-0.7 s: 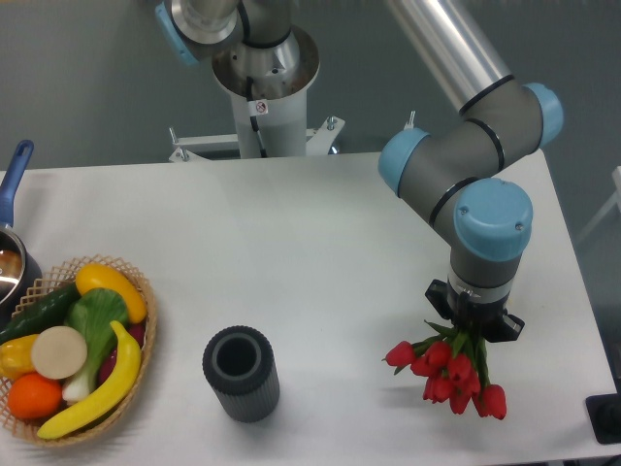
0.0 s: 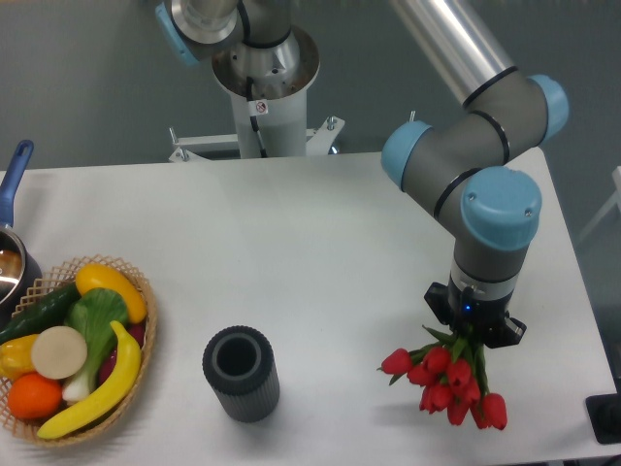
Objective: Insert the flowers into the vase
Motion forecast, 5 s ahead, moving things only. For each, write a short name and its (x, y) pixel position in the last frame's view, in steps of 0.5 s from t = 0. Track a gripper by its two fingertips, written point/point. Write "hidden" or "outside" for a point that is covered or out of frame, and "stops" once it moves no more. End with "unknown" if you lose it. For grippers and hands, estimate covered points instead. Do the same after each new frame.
red tulip bouquet: (451, 378) (412, 372) (374, 367) (335, 361) (275, 341) (215, 321) (201, 331) (199, 349) (198, 363) (199, 360) (204, 356)
gripper: (467, 340)/(467, 340) (434, 385)/(434, 385) (383, 413)/(383, 413) (344, 356)/(344, 356) (281, 331)/(281, 331) (222, 316)/(222, 316) (218, 325)/(218, 325) (225, 340)/(225, 340) (211, 362)/(210, 359) (217, 367)/(206, 349) (251, 372)/(213, 316)

